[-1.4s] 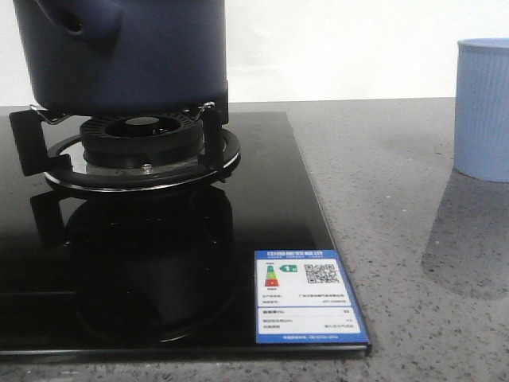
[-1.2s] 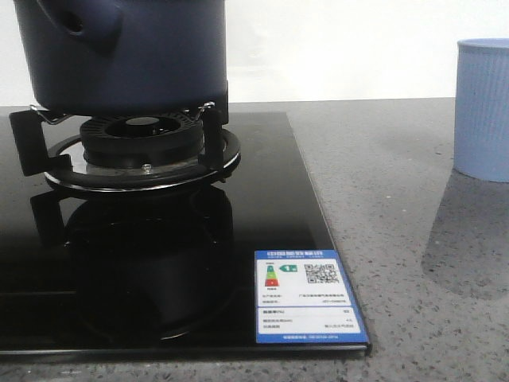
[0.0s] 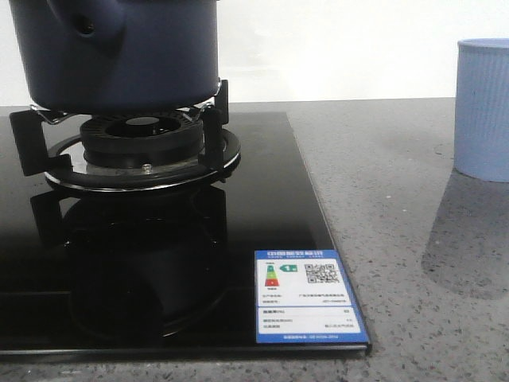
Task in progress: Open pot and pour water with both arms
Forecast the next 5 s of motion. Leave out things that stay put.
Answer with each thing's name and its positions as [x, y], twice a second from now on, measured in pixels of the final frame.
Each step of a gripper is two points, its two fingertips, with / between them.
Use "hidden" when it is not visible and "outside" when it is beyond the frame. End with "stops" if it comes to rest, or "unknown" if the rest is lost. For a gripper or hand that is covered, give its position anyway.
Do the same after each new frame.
light blue ribbed cup: [485, 110] [485, 110] [485, 110] [485, 110] [485, 110] [485, 110] [485, 110] [488, 107] [471, 83] [441, 28] hidden
right gripper: outside outside outside outside outside [472, 137]/[506, 119] [460, 140]/[497, 121] [452, 142]/[488, 123] [434, 115]/[470, 99] [403, 53]/[441, 40] outside

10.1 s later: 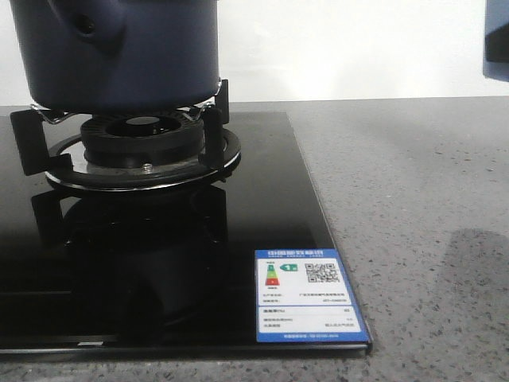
light blue ribbed cup: [499, 36] [494, 59] [489, 82] [488, 95] [489, 100] [489, 101] [489, 105] stops
right gripper: [487, 48]/[507, 41] [476, 81]/[501, 72] [466, 115]/[496, 103] [464, 132]/[494, 118] [467, 136]/[496, 122] [465, 140]/[497, 124] [464, 156]/[503, 131] outside outside outside outside

